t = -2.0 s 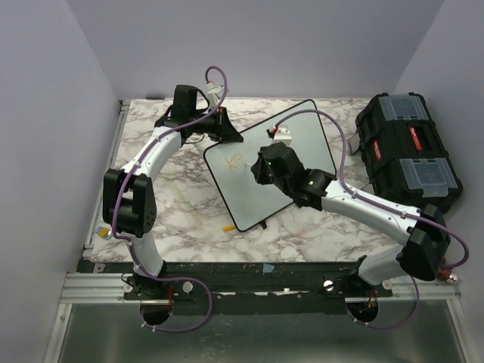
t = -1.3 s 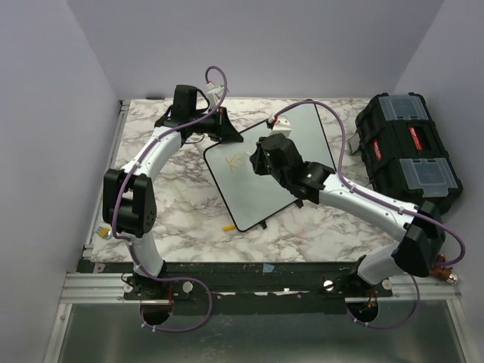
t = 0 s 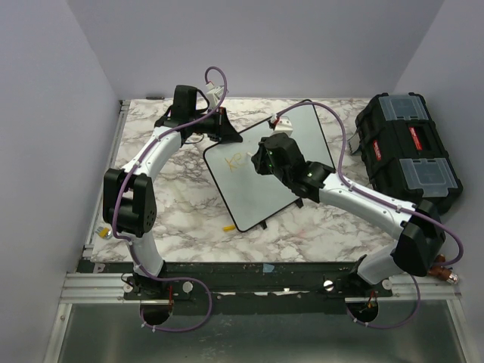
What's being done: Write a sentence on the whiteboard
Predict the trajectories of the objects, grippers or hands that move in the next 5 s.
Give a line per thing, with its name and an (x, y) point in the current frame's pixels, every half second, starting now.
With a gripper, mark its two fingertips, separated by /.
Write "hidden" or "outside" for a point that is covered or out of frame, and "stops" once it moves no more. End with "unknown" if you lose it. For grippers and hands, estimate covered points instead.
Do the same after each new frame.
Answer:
white marker with yellow ink: (256, 159) (256, 160) (255, 162) (254, 164) (260, 161) (269, 156) (271, 142) (279, 151) (284, 160) (281, 163) (272, 160)
robot's right gripper: (254, 158)/(256, 158) (254, 154)/(256, 154) (252, 155)/(254, 155) (250, 161)/(252, 160) (256, 164)/(258, 164) (266, 153)/(268, 153) (269, 139)/(271, 139) (276, 150)/(277, 150) (283, 161)/(284, 161) (280, 163)/(281, 163) (269, 161)/(271, 160)

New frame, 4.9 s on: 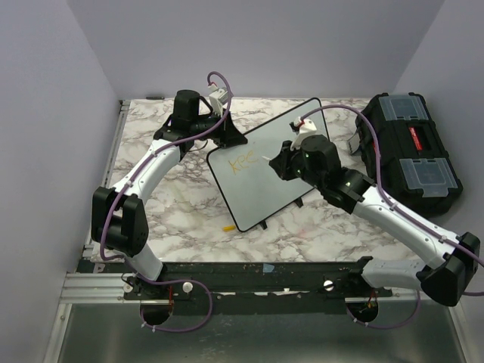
white marker with yellow ink: (274, 162) (268, 156) (266, 153) (267, 155) (269, 164) (270, 164) (267, 155) (265, 153) (267, 152) (269, 155) (269, 158)
robot's right gripper: (271, 162)/(273, 161) (265, 154)/(267, 154) (263, 152)/(265, 152) (264, 154)/(265, 153) (269, 166)/(270, 165) (272, 164)/(273, 164) (263, 153)/(265, 152) (263, 151)/(265, 151) (266, 150)/(267, 149) (267, 154)/(269, 154) (264, 160)/(266, 159)

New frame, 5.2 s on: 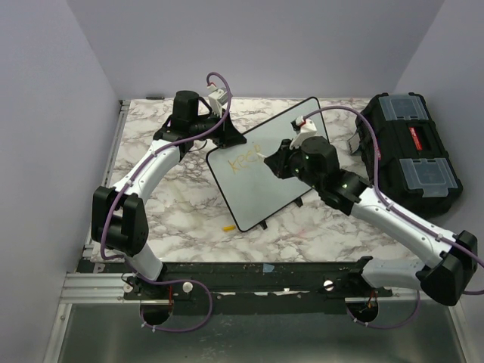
white marker with yellow ink: (268, 160) (262, 175) (256, 191) (252, 194) (247, 195) (241, 193) (240, 195) (243, 197) (242, 192) (244, 193) (245, 195)
robot's right gripper: (266, 159)/(268, 159) (268, 171)/(269, 171) (255, 189)/(256, 189) (250, 194)/(251, 193) (245, 196)/(247, 195) (236, 192)/(238, 191) (237, 194)/(239, 193) (240, 197)/(241, 197) (238, 188)/(240, 187) (243, 193)/(244, 193) (243, 196)/(245, 195)

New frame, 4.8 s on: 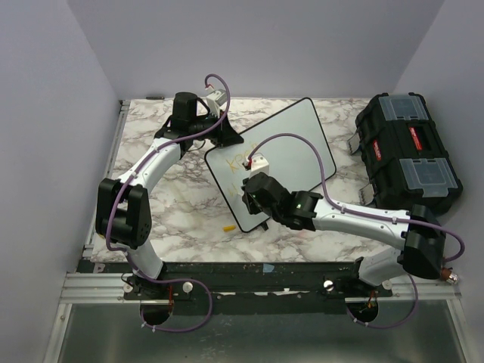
white marker with yellow ink: (247, 197) (242, 191) (244, 185) (248, 184) (252, 183) (252, 182) (251, 187) (253, 188) (251, 182) (253, 181) (257, 181)
robot's right gripper: (244, 197)/(246, 196) (240, 188)/(242, 188) (243, 185)/(245, 184) (248, 193)/(250, 192) (251, 182)/(253, 181) (249, 182)/(251, 181) (247, 184)/(249, 184) (253, 191)/(255, 190) (250, 181)/(252, 181) (250, 182)/(252, 181) (253, 179)/(255, 178)

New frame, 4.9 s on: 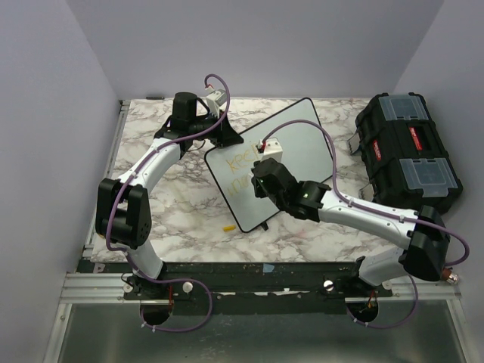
robot's right gripper: (253, 179)/(255, 179) (253, 179)/(254, 179) (256, 185)/(258, 185) (256, 185)/(258, 185) (255, 184)/(257, 183) (253, 176)/(255, 176) (254, 179)/(256, 179) (255, 187)/(257, 186) (257, 185)/(258, 185) (257, 174)/(259, 174) (260, 169)/(262, 169)

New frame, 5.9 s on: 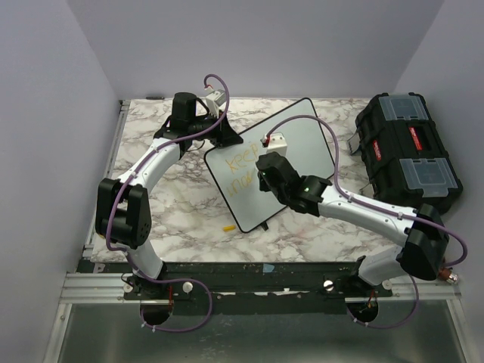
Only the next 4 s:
robot's right gripper: (260, 173)/(262, 173) (265, 182)/(267, 181) (263, 177)/(265, 177) (258, 169)/(260, 169) (263, 169)/(265, 168) (268, 168)/(270, 168) (265, 170)/(267, 170) (267, 176)/(269, 176) (265, 170)/(267, 170)

